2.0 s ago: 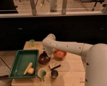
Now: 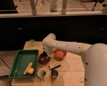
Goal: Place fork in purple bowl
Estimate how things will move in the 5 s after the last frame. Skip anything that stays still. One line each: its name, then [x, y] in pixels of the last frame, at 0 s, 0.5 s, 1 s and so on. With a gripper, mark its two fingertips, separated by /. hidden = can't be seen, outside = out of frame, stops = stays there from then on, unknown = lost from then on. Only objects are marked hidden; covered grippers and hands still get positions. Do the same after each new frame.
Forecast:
metal fork: [51, 55] [50, 55] [48, 56] [47, 57] stops
robot's right gripper: [50, 58]/[48, 56] [51, 59]/[46, 54] [52, 60]/[45, 53] stops

